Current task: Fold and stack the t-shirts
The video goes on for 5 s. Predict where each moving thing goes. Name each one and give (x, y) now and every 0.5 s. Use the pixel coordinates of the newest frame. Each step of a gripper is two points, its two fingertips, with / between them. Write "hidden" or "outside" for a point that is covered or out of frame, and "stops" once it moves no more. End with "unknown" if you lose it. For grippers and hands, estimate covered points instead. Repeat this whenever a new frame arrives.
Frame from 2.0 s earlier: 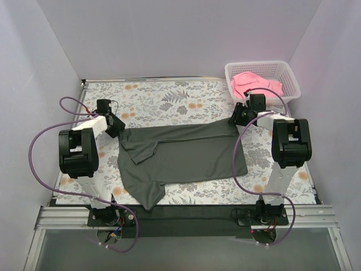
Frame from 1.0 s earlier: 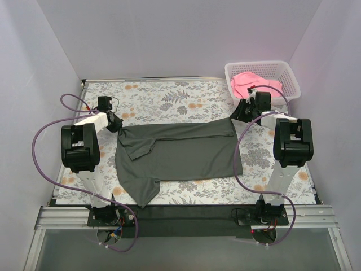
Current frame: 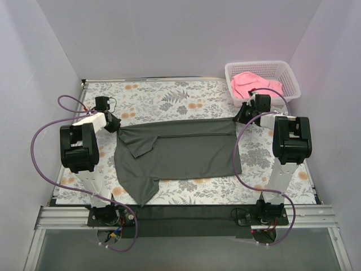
robot's left gripper: (118, 126)/(119, 126) (120, 126)/(120, 120) (113, 125)/(114, 115) (130, 139)/(132, 132) (151, 149)/(157, 141) (155, 146)/(159, 140) (155, 144)/(159, 138) (153, 140)/(157, 134) (148, 139)/(153, 134) (137, 143)/(144, 136) (131, 146)/(136, 138)
robot's right gripper: (234, 119)/(234, 119) (232, 117)/(237, 118) (216, 115)/(224, 115) (215, 127)/(220, 127) (205, 145)/(215, 143) (205, 147)/(216, 145) (205, 148)/(217, 146) (205, 148)/(217, 147) (201, 149)/(212, 146) (170, 142)/(176, 138) (154, 148)/(157, 144)

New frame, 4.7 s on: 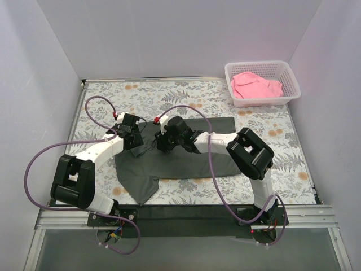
robot's right gripper: (157, 146)/(161, 142) (153, 144)/(157, 140) (151, 146)/(156, 140) (156, 140)/(160, 137) (162, 139)/(162, 139) (162, 142)/(163, 141) (163, 142)/(166, 140) (158, 138)/(159, 137) (155, 140)/(157, 138) (156, 141)/(156, 141) (162, 136)/(162, 136)

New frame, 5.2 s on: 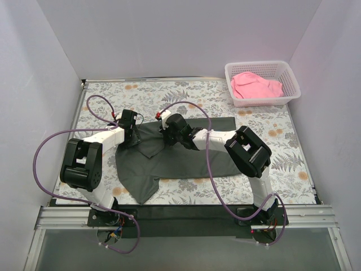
dark grey t-shirt: (172, 152) (172, 152) (172, 152) (172, 152) (172, 152) (172, 152) (172, 152) (172, 152) (171, 148) (171, 146) (170, 145)
robot's left gripper: (131, 148)/(136, 141) (133, 144)/(138, 135) (143, 153)/(146, 148) (146, 156)/(147, 153) (143, 155)/(143, 155) (139, 156)/(139, 156) (132, 148)/(136, 138) (128, 129)/(129, 126) (119, 129)/(119, 126) (121, 121)/(122, 110) (125, 147)/(127, 136)
robot's right gripper: (164, 138)/(164, 138) (160, 142)/(169, 135) (187, 142)/(200, 135) (195, 142)/(208, 137) (197, 141)/(210, 135) (201, 138)/(214, 133) (209, 132)/(221, 129) (219, 126)/(225, 126) (224, 123)/(229, 123) (225, 117)/(231, 118) (217, 142)/(227, 141)

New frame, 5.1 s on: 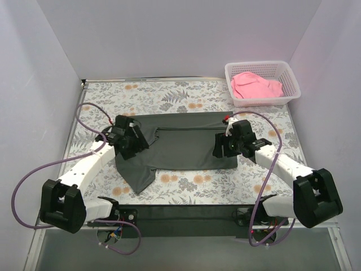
dark grey t-shirt: (170, 145) (170, 145) (170, 145) (171, 143) (171, 141) (172, 139) (173, 136) stops
robot's left gripper: (140, 155)/(145, 144) (123, 163)/(125, 153) (120, 170)/(122, 162) (123, 166)/(123, 166) (122, 164)/(122, 164) (118, 151)/(118, 151) (120, 146)/(120, 146) (119, 147)/(119, 147) (120, 146)/(120, 145) (118, 144)/(120, 130) (134, 173)/(137, 162)
robot's right gripper: (214, 153)/(224, 151) (221, 161)/(231, 160) (228, 165)/(237, 165) (230, 167)/(237, 168) (236, 168)/(236, 168) (236, 150)/(236, 150) (235, 140)/(235, 140) (234, 137)/(234, 137) (233, 139)/(234, 139) (224, 131)/(236, 132) (206, 148)/(218, 146)

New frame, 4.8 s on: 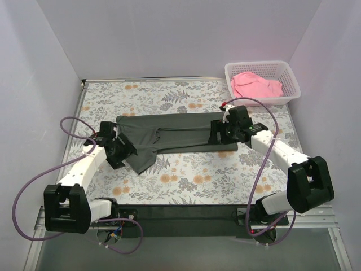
robot's left gripper: (130, 164)/(134, 151) (138, 176)/(141, 169) (143, 170)/(143, 170) (144, 144)/(144, 144) (142, 128)/(142, 128) (142, 124)/(142, 124) (135, 123)/(138, 111) (125, 145)/(127, 138) (116, 152)/(117, 147) (121, 141)/(124, 131) (138, 139)/(141, 132)
robot's right gripper: (210, 141)/(222, 139) (207, 151)/(218, 150) (207, 151)/(218, 149) (208, 151)/(219, 148) (211, 151)/(223, 149) (212, 151)/(224, 149) (218, 147)/(229, 146) (221, 144)/(228, 145) (228, 144)/(233, 146) (225, 141)/(232, 142) (175, 129)/(180, 127)

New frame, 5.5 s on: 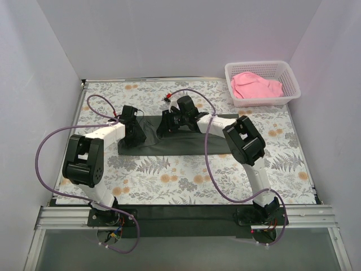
dark grey t-shirt: (179, 135) (179, 134) (179, 134) (178, 135) (178, 135) (175, 138) (166, 134) stops
robot's left gripper: (140, 145)/(143, 139) (140, 144)/(143, 138) (139, 144)/(143, 138) (137, 144)/(141, 136) (138, 138)/(142, 130) (143, 108)/(149, 100) (145, 102)/(154, 91) (138, 117)/(145, 102) (156, 176)/(164, 164) (165, 184)/(172, 175) (165, 186)/(169, 182)
robot's right gripper: (156, 131)/(159, 130) (150, 132)/(151, 131) (160, 132)/(161, 132) (203, 132)/(208, 131) (215, 153)/(221, 152) (179, 178)/(184, 175) (160, 174)/(167, 167) (201, 154)/(209, 150) (208, 163)/(214, 161) (206, 165)/(212, 163) (205, 167)/(211, 166)

